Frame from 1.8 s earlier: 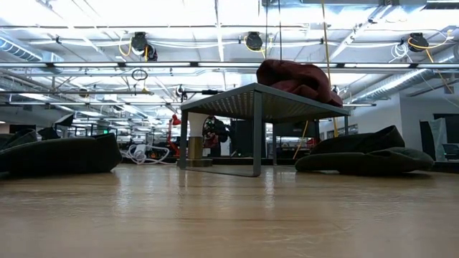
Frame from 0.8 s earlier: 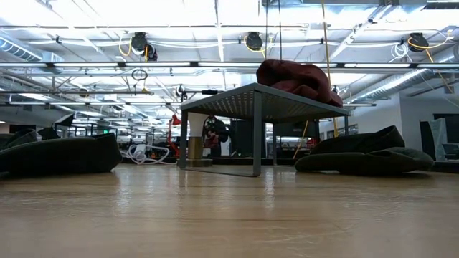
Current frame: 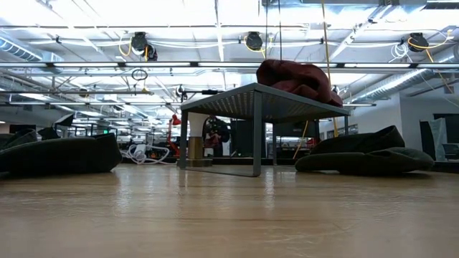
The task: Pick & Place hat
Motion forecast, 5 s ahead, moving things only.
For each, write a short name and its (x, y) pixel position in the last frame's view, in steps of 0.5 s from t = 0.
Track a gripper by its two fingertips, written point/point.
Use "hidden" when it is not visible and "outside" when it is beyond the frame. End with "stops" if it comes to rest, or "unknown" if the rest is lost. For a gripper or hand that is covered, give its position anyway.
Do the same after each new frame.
maroon fabric hat: hidden hidden hidden hidden (235, 0) hidden (269, 3) (284, 12) (289, 31) (290, 47) (290, 56)
robot's left gripper: outside outside outside outside outside outside outside outside outside (296, 15)/(297, 16) (295, 35)/(295, 36)

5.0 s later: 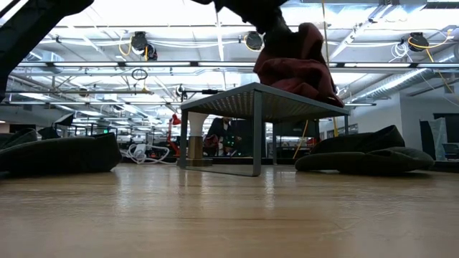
maroon fabric hat: (290, 56) (288, 62) (286, 65) stops
robot's left gripper: (295, 35)/(295, 36) (289, 49)/(289, 50) (285, 63)/(285, 63) (282, 60)/(284, 65) (277, 50)/(281, 58) (254, 40)/(262, 44) (207, 50)/(216, 43) (178, 16)/(190, 5) (98, 11)/outside (59, 49)/(83, 41) (35, 124)/(63, 122)

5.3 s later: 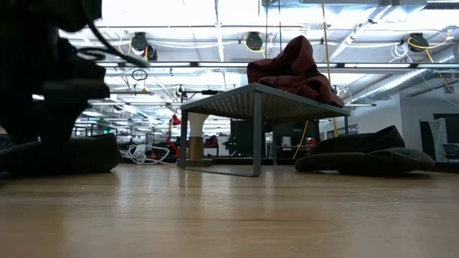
dark green baseball cap: (54, 153) (45, 158) (74, 120) (103, 81) (145, 32) (172, 0) hidden hidden hidden hidden hidden
robot's left gripper: (25, 152)/(50, 160) outside/(5, 174) (9, 134)/(9, 135) (69, 65)/(70, 64) outside outside outside outside outside outside outside

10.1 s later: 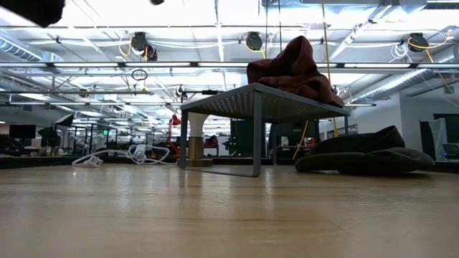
dark green baseball cap: hidden (215, 9) (225, 30) (234, 51) (241, 67) (242, 75) stops
robot's left gripper: outside outside (182, 4)/(182, 4) (194, 41)/(194, 40) (200, 60)/(200, 59) (204, 79)/(204, 73) (205, 82)/(203, 64) (191, 83)/(190, 63) (161, 58)/(158, 34) (121, 36)/(129, 4) outside

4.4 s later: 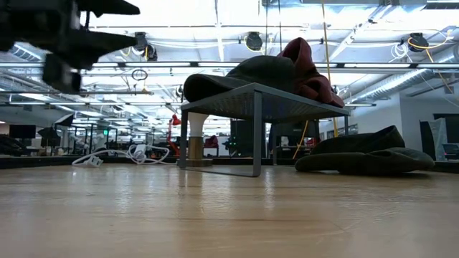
robot's left gripper: (136, 36)/(138, 7) outside/(16, 11) outside outside outside outside outside outside outside outside outside

